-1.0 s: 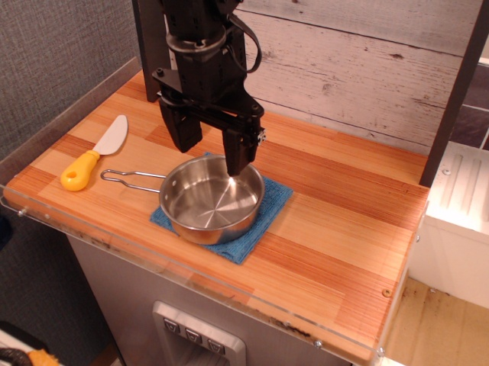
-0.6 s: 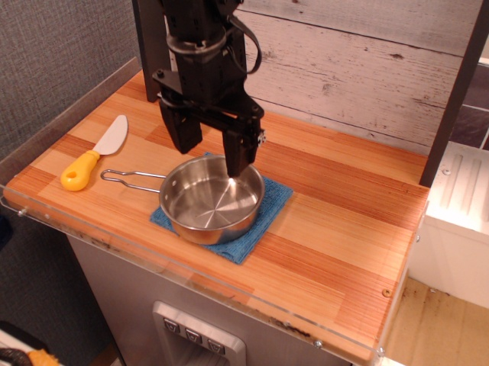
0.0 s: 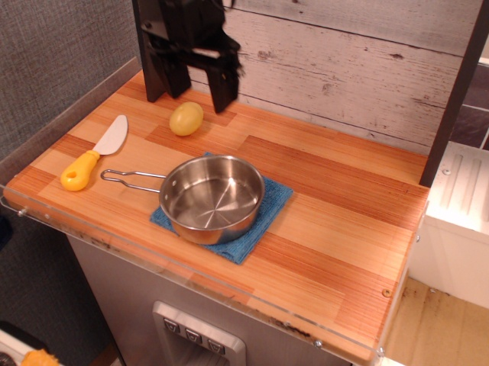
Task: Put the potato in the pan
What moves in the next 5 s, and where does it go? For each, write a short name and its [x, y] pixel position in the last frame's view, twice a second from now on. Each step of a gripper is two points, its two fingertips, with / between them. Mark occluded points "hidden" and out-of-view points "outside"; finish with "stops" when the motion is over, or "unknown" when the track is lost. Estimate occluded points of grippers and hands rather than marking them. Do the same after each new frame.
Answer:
yellow potato: [186, 119] [186, 119] [186, 119] [182, 117] [180, 115] [181, 115] [183, 117] [190, 104] [195, 176] [194, 203] [193, 205]
black robot gripper: [180, 94]/[222, 110] [168, 90]/[208, 104] [157, 104]/[195, 120] [156, 113]/[194, 128] [157, 120]/[194, 134] [159, 130]/[195, 142] [165, 131]/[191, 140] [175, 119]/[205, 130] [176, 190]/[209, 206] [162, 193]/[203, 214] [160, 190]/[205, 217]

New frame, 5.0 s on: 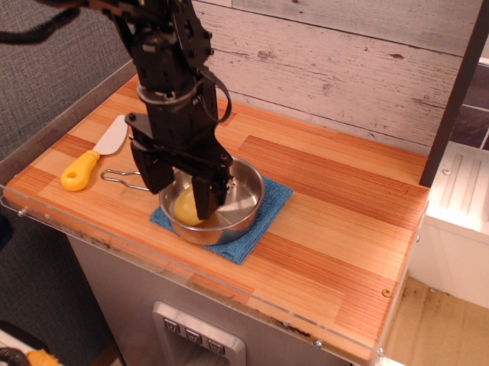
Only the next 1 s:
black robot gripper: [160, 190]/[205, 217] [149, 156]/[192, 180] [138, 123]/[180, 143]

